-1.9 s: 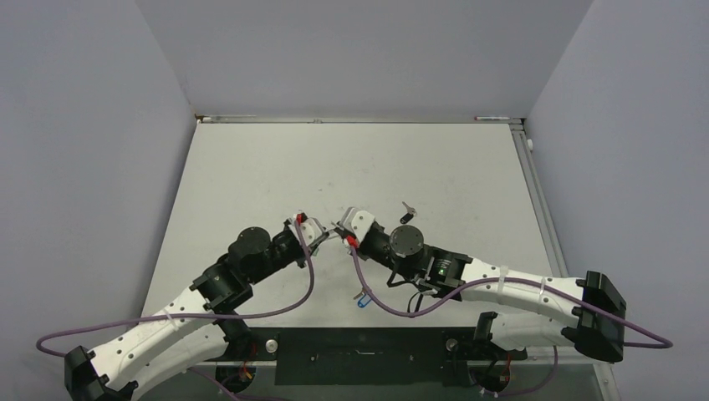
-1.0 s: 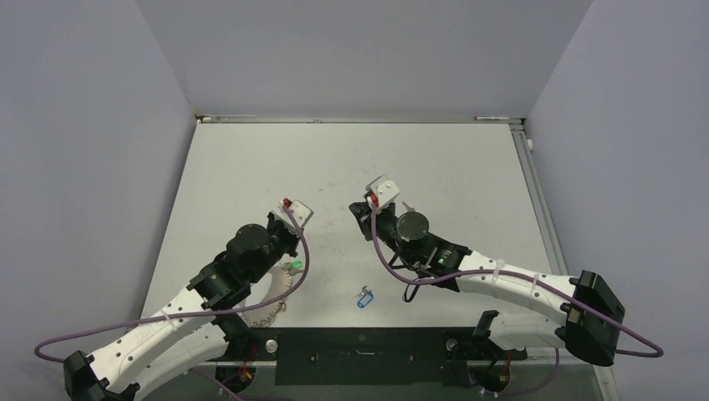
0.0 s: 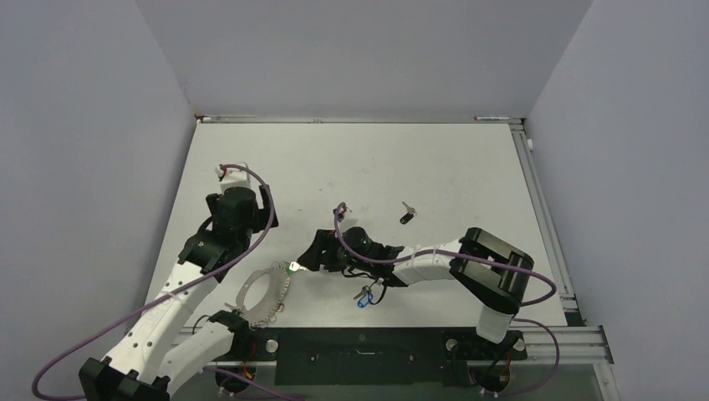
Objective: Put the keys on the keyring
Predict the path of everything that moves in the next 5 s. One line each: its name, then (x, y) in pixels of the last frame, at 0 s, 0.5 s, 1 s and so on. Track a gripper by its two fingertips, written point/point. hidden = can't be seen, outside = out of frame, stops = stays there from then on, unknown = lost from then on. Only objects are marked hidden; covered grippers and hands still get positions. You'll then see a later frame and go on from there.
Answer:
large metal keyring disc with tagged keys: (263, 294) (263, 294) (263, 294) (265, 295) (273, 297) (291, 276) (315, 249) (336, 228) (336, 235) (330, 235) (313, 234)
robot's left gripper: (235, 214)/(268, 209) (230, 212)/(263, 206) (228, 211)/(261, 205) (227, 211)/(260, 205) (227, 211)/(260, 206) (235, 211)/(272, 208) (266, 206)/(298, 218) (301, 213)/(321, 238) (320, 228)/(321, 230) (320, 224)/(321, 225) (308, 215)/(309, 216)
robot's right gripper: (299, 261)/(316, 259) (284, 277)/(296, 281) (282, 288)/(288, 289) (288, 288)/(291, 288) (292, 289)/(296, 289) (303, 269)/(306, 268) (332, 230)/(335, 228) (352, 215)/(355, 213) (351, 220)/(353, 217) (357, 215)/(359, 213) (374, 199)/(377, 196)

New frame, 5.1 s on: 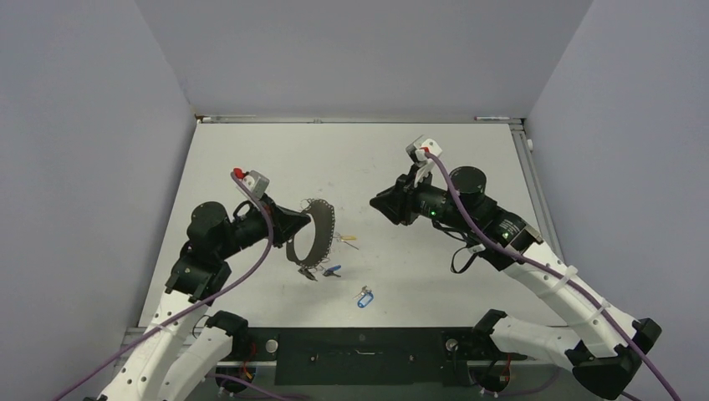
large metal keyring disc with tagged keys: (310, 234) (315, 241) (316, 251) (308, 256) stops
robot's left gripper: (309, 216)/(310, 217) (313, 223)/(314, 225) (315, 234)/(315, 235) (313, 237)/(313, 239) (312, 231)/(312, 233) stops
robot's right gripper: (370, 202)/(377, 196) (366, 239)/(374, 221) (357, 215)/(368, 197) (369, 219)/(370, 208) (351, 245)/(350, 233) (342, 248)/(342, 238) (338, 248)/(338, 240) (341, 245)/(340, 236) (350, 235)/(349, 227) (343, 242)/(342, 234) (339, 244)/(338, 237)

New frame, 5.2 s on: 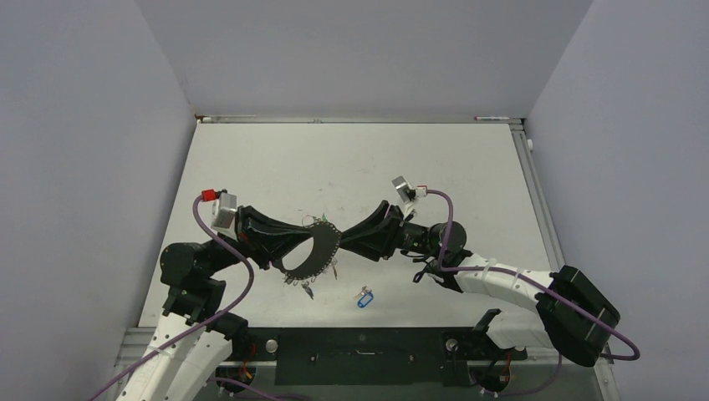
large metal keyring disc with tagged keys: (307, 250) (307, 249) (307, 250) (307, 251) (307, 252) (306, 253) (304, 253) (303, 254) (306, 255) (309, 271) (322, 286)
robot's left gripper: (311, 229)/(311, 231) (310, 228)/(310, 230) (309, 228)/(310, 230) (310, 229)/(311, 231) (310, 229)/(311, 231) (310, 229)/(311, 231) (311, 229)/(311, 231) (310, 230)/(311, 231) (315, 228)/(316, 229) (323, 225)/(323, 224) (310, 209)/(314, 199)
robot's right gripper: (339, 243)/(338, 236) (339, 242)/(337, 235) (339, 239)/(338, 232) (339, 237)/(338, 232) (338, 244)/(336, 236) (338, 243)/(337, 241) (335, 243)/(336, 239) (332, 243)/(333, 239) (339, 245)/(341, 242) (345, 252)/(347, 249) (343, 265)/(345, 261)

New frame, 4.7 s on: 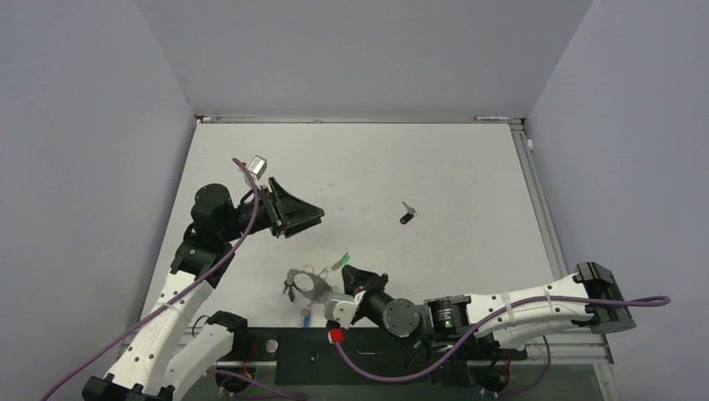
large metal keyring disc with tagged keys: (309, 285) (334, 288) (335, 288) (333, 288) (329, 288) (327, 287) (331, 282) (342, 269) (366, 254) stops
robot's left gripper: (320, 218)/(323, 211) (298, 209)/(310, 200) (285, 243)/(313, 242) (279, 239)/(307, 245) (278, 238)/(306, 245) (279, 249)/(307, 252) (290, 287)/(303, 285) (303, 289)/(312, 287) (333, 240)/(341, 239) (349, 201)/(373, 201) (348, 254)/(368, 262)
robot's right gripper: (342, 269)/(344, 265) (354, 242)/(356, 239) (352, 288)/(370, 271) (345, 314)/(363, 299) (339, 308)/(351, 301) (340, 287)/(357, 278) (332, 277)/(342, 272) (343, 258)/(351, 256) (374, 253)/(383, 253) (379, 255)/(390, 255) (390, 235)/(406, 234)

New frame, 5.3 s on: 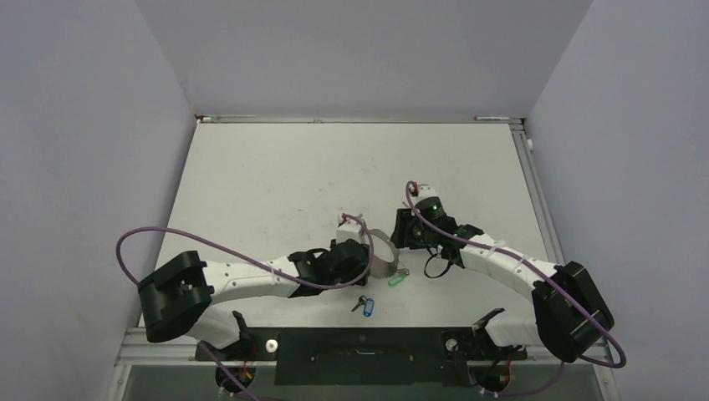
robot's left gripper: (353, 267)/(367, 270) (356, 270)/(368, 272) (365, 264)/(370, 265) (369, 262)/(370, 262) (349, 263)/(352, 264) (333, 259)/(336, 259) (316, 257)/(323, 258) (314, 259)/(320, 260) (313, 261)/(319, 262) (325, 266)/(337, 273) (327, 260)/(339, 262)
robot's right gripper: (392, 239)/(407, 237) (390, 239)/(403, 238) (386, 244)/(397, 243) (381, 245)/(390, 244) (374, 261)/(384, 258) (352, 264)/(365, 256) (354, 271)/(367, 261) (357, 271)/(361, 268) (359, 272)/(361, 270) (360, 255)/(362, 253) (358, 253)/(367, 247)

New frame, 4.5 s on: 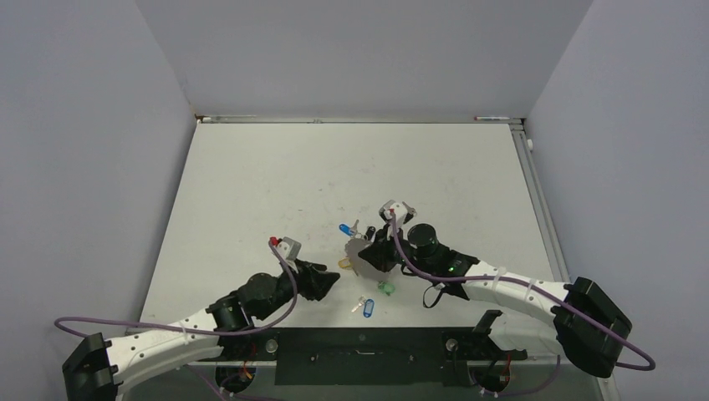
large metal keyring disc with tagged keys: (369, 258) (367, 265) (367, 265) (367, 265) (367, 265) (368, 262) (372, 259) (383, 248) (385, 238) (370, 232) (362, 227)
robot's left gripper: (325, 265)/(338, 272) (327, 260)/(340, 262) (309, 247)/(333, 249) (276, 233)/(308, 239) (274, 233)/(306, 240) (270, 232)/(302, 238) (270, 232)/(301, 238) (271, 233)/(302, 238) (320, 236)/(342, 238) (345, 220)/(351, 215) (347, 212)/(351, 211)
robot's right gripper: (359, 253)/(361, 252) (356, 254)/(370, 245) (360, 282)/(383, 264) (368, 282)/(386, 268) (366, 287)/(387, 271) (350, 291)/(369, 271) (359, 281)/(368, 272) (374, 266)/(377, 264) (388, 250)/(391, 248) (376, 244)/(378, 242) (367, 240)/(370, 238)

